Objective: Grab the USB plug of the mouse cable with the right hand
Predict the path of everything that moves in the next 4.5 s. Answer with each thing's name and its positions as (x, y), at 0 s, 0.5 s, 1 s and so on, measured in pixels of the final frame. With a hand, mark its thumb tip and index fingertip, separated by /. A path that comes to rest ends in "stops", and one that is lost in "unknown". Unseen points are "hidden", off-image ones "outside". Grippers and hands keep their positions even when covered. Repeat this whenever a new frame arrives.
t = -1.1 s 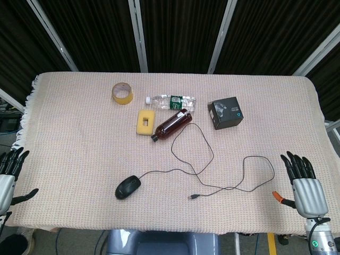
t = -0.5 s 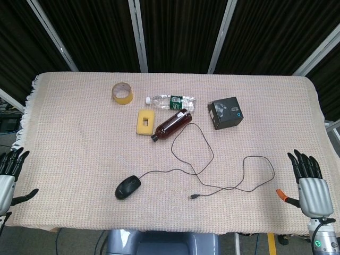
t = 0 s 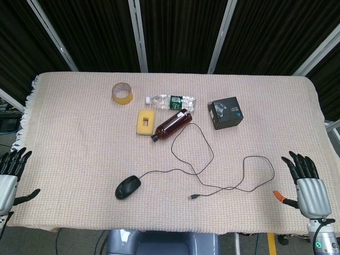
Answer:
black USB plug of the mouse cable: (194, 197) (194, 197) (194, 197) (194, 197) (194, 197) (194, 197) (194, 197) (193, 197) (194, 188) (201, 164)
right robot hand: (274, 192)/(282, 157) (239, 192)/(237, 170) (207, 203)/(205, 190) (198, 202)/(194, 190) (193, 200)/(192, 192) (192, 200)/(192, 195) (192, 200)/(192, 195) (191, 200)/(191, 195) (192, 190)/(193, 186) (198, 164)/(201, 162)

